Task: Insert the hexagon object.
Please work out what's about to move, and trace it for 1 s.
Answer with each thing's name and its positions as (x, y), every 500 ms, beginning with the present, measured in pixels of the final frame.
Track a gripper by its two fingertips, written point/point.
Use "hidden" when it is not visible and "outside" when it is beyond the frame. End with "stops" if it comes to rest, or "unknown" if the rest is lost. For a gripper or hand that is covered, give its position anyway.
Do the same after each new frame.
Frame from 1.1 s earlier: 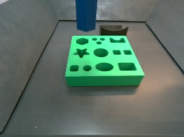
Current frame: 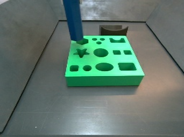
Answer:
blue hexagonal peg: (74, 19) (80, 24) (80, 28)
robot gripper: (63, 4)/(81, 3) (71, 11)/(88, 11) (72, 17)/(87, 16)

